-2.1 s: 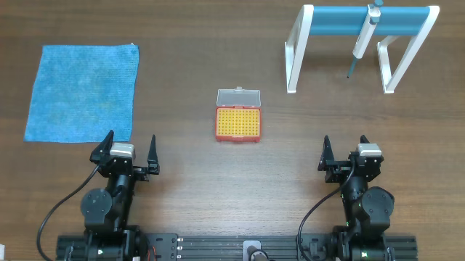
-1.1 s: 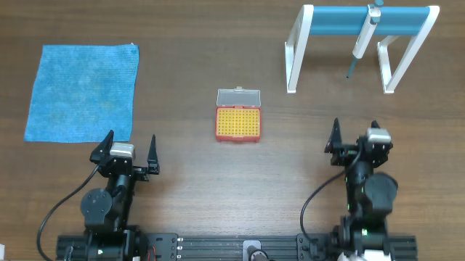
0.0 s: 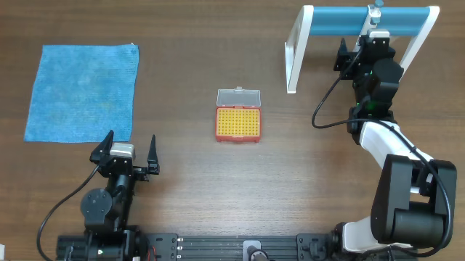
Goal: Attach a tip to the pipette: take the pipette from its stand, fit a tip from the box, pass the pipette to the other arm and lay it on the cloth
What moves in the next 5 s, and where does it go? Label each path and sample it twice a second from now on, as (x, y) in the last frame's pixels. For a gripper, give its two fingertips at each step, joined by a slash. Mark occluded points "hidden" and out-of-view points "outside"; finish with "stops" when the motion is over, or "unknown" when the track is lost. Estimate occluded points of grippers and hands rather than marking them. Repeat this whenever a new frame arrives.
white and blue pipette: (365, 36) (365, 36) (365, 36) (367, 34) (365, 35) (329, 61) (267, 101) (245, 100) (243, 99) stops
robot's right gripper: (346, 39)/(378, 41) (347, 37)/(379, 38) (352, 40)/(371, 41) (361, 39)/(365, 40) (363, 29)/(368, 29) (315, 54)/(320, 53) (252, 96)/(255, 93) (235, 98)/(238, 95) (231, 99)/(235, 97) stops

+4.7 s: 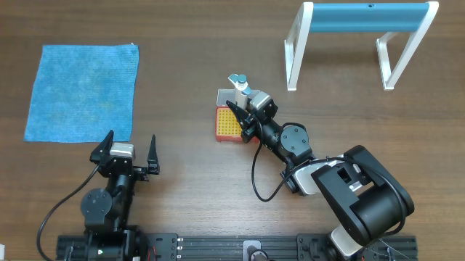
white and blue pipette: (240, 99) (239, 99) (238, 99) (237, 99) (237, 96) (237, 84) (220, 96) (209, 108) (214, 102) (217, 97) (211, 97)
yellow pipette tip: (237, 125) (237, 125) hidden hidden hidden hidden (245, 157) (231, 176) (229, 172) (227, 168) (224, 169)
robot's left gripper: (115, 132)/(153, 136) (115, 132)/(153, 136) (115, 132)/(153, 136) (115, 132)/(153, 136) (115, 132)/(153, 136) (115, 132)/(153, 136) (115, 132)/(153, 136) (116, 131)/(153, 136) (160, 136)/(155, 134) (167, 124)/(158, 116) (207, 70)/(204, 69)
robot's right gripper: (232, 99)/(235, 96) (230, 101)/(233, 98) (230, 102)/(233, 99) (229, 100)/(232, 98) (229, 99)/(232, 96) (230, 92)/(233, 89) (219, 111)/(223, 109) (204, 124)/(207, 123) (213, 109)/(216, 108) (207, 113)/(210, 112) (201, 117)/(203, 116)

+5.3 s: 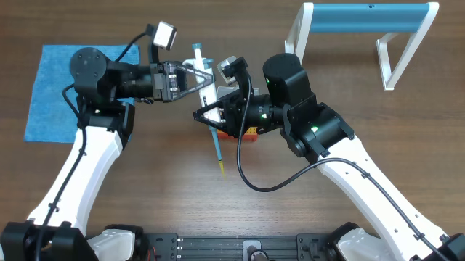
white and blue pipette: (207, 96) (205, 97) (203, 98) (113, 121) (46, 49) (94, 65) (77, 71) (84, 71) (83, 79) (83, 81) (81, 83)
yellow pipette tip: (222, 169) (221, 169) (219, 170) (160, 178) (75, 106) hidden hidden hidden hidden hidden hidden
robot's left gripper: (215, 77)/(211, 79) (217, 83)/(217, 84) (211, 81)/(211, 80) (124, 123)/(127, 119) (40, 41)/(47, 38) (96, 63)/(102, 65) (79, 65)/(85, 65) (87, 62)/(92, 62) (82, 72)/(88, 72) (72, 73)/(99, 72) (57, 66)/(89, 60)
robot's right gripper: (199, 113)/(201, 112) (198, 115)/(200, 114) (230, 111)/(246, 108) (305, 98)/(329, 101) (312, 103)/(340, 115) (308, 99)/(336, 113) (307, 99)/(335, 113) (304, 100)/(332, 114) (304, 100)/(332, 113) (304, 99)/(332, 114) (318, 69)/(348, 81)

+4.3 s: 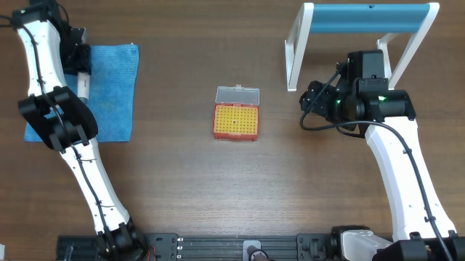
robot's left gripper: (80, 72)/(91, 72) (68, 83)/(98, 80) (16, 27)/(58, 18) (64, 152)/(112, 151) (99, 223)/(153, 236) (95, 220)/(150, 232) (93, 114)/(140, 126) (98, 130)/(133, 127) (104, 135)/(138, 131) stops
robot's right gripper: (304, 100)/(332, 113) (305, 83)/(333, 97) (354, 84)/(395, 93) (375, 166)/(424, 172) (362, 181)/(407, 186) (361, 183)/(405, 188) (361, 183)/(405, 187) (361, 183)/(405, 187) (361, 183)/(405, 187) (361, 183)/(405, 187) (359, 135)/(406, 137)

